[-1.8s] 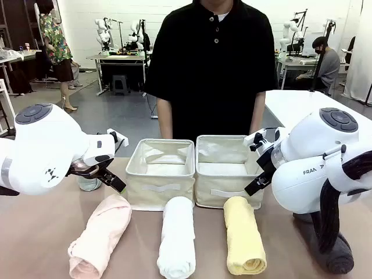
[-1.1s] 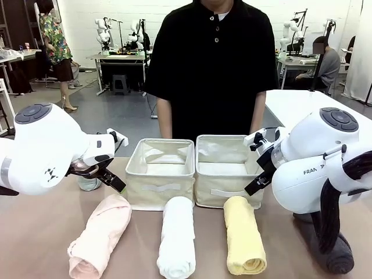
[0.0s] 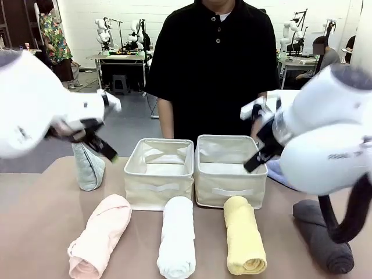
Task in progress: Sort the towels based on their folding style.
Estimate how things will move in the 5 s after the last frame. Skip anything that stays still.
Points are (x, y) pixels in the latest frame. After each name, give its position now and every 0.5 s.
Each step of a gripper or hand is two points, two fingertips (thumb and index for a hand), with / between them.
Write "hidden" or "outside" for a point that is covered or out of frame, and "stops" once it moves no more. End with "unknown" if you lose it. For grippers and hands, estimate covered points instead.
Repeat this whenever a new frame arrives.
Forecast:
rolled pink towel: (99, 237) (99, 237) (99, 237) (99, 237) (99, 237) (99, 237) (96, 236) (91, 233) (187, 165) (227, 148) (226, 159)
hand on the left: outside outside outside outside (179, 148)/(174, 156) (169, 136)/(163, 143) (142, 165)/(121, 171) (110, 227)/(63, 232) (191, 160)/(190, 168) (231, 146)/(242, 155) (225, 138)/(234, 142)
robot's left gripper: (114, 157)/(95, 143) (86, 91)/(65, 74) (88, 103)/(68, 85) (43, 75)/(40, 76) outside outside outside outside outside (25, 104)/(22, 97) (74, 139)/(52, 131)
robot's right gripper: (269, 151)/(248, 167) (288, 73)/(256, 96) (287, 87)/(256, 109) (343, 67)/(324, 65) outside outside outside outside stops

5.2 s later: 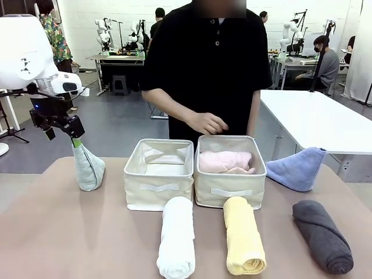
rolled yellow towel: (244, 236) (244, 236) (244, 236) (244, 236) (244, 236) (244, 236) (245, 231) (255, 208) (260, 187) (245, 176) (230, 165)
triangular mint green towel: (88, 167) (88, 167) (88, 167) (88, 167) (88, 167) (88, 167) (82, 164) (53, 148) (32, 134) (43, 132) (54, 129)
hand on the right: outside outside outside outside outside (235, 150)/(248, 159) (228, 216)/(273, 240) (236, 197)/(280, 210) (241, 180)/(279, 185) (234, 170)/(251, 178) (227, 161)/(224, 171)
robot's left gripper: (77, 146)/(54, 140) (78, 145)/(55, 139) (78, 146)/(55, 139) (85, 149)/(60, 146) (91, 158)/(68, 155) (88, 160)/(72, 158) (83, 159)/(77, 159) (71, 150)/(66, 149) outside outside (27, 115)/(24, 112)

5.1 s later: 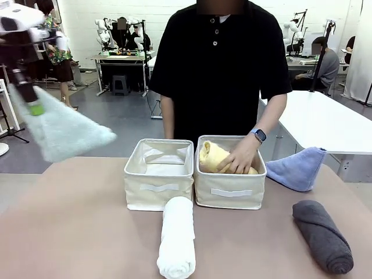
rolled yellow towel: (227, 163) (226, 167) (226, 171) stops
triangular mint green towel: (56, 128) (95, 137) (133, 145) (151, 148) (154, 157) (153, 165) (152, 169) (148, 171) stops
hand on the left: outside outside outside outside outside outside outside outside outside (191, 160)/(182, 170) (193, 209)/(170, 226)
hand on the right: (226, 159)/(218, 169) (227, 150)/(223, 158) (228, 140)/(228, 147) outside outside outside outside outside outside outside outside
robot's left gripper: (45, 114)/(44, 111) (113, 116)/(114, 113) (133, 128)/(135, 125) (135, 129)/(136, 126) (140, 140)/(141, 137) (139, 157)/(141, 154) (137, 163)/(144, 151) (137, 161)/(145, 149) (136, 160)/(145, 147) (84, 124)/(95, 110) (10, 141)/(19, 126)

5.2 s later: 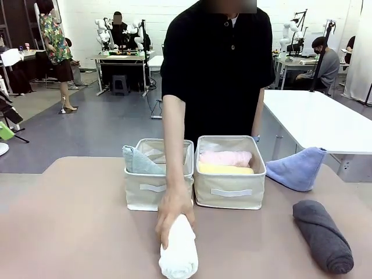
rolled white towel: (178, 239) (234, 137) hidden (224, 180) stops
rolled dark gray towel: (323, 237) (323, 237) (323, 237) (323, 237) (323, 237) (323, 237) (323, 237) (323, 237) (316, 217) (307, 193) (273, 161)
hand on the left: (194, 229)/(165, 248) (228, 124)/(245, 124) (226, 161)/(238, 165) (216, 144)/(223, 147) outside outside outside outside outside outside outside
hand on the right: outside outside outside outside outside outside outside (265, 119)/(264, 131) (271, 136)/(284, 146) (279, 158)/(309, 164) (267, 152)/(287, 160)
robot's left gripper: (12, 138)/(22, 124) (13, 134)/(25, 119) outside outside stops
robot's right gripper: outside outside outside outside outside outside outside (367, 124)/(361, 135) outside outside outside

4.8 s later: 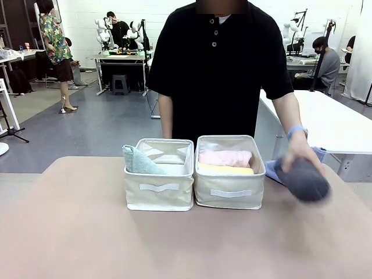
rolled dark gray towel: (302, 178) (229, 134) (227, 156) stops
hand on the right: (284, 171)/(323, 175) (240, 124)/(233, 138) (234, 146)/(226, 163) outside outside outside outside outside outside outside outside
robot's right gripper: outside outside outside (359, 118)/(350, 134) (341, 135)/(330, 148) (340, 134)/(328, 147) (334, 139)/(323, 151) (327, 148)/(317, 156) (324, 158)/(315, 163) (314, 167)/(313, 168) (316, 166)/(314, 168)

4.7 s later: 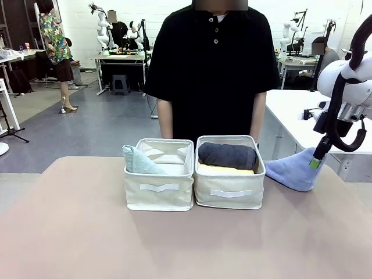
triangular blue towel: (298, 170) (306, 168) (312, 155) (313, 110) (308, 103) (286, 103) (195, 110) (178, 118) (176, 120) (174, 134) (171, 142)
robot's right gripper: (315, 166)/(314, 168) (315, 167)/(314, 168) (334, 150)/(333, 151) (333, 91)/(331, 92) (331, 89)/(329, 90) (316, 88)/(314, 89) (215, 97)/(214, 99) (195, 107)/(196, 109) (196, 107)/(196, 110) (193, 120)/(193, 123) (190, 130)/(190, 132)

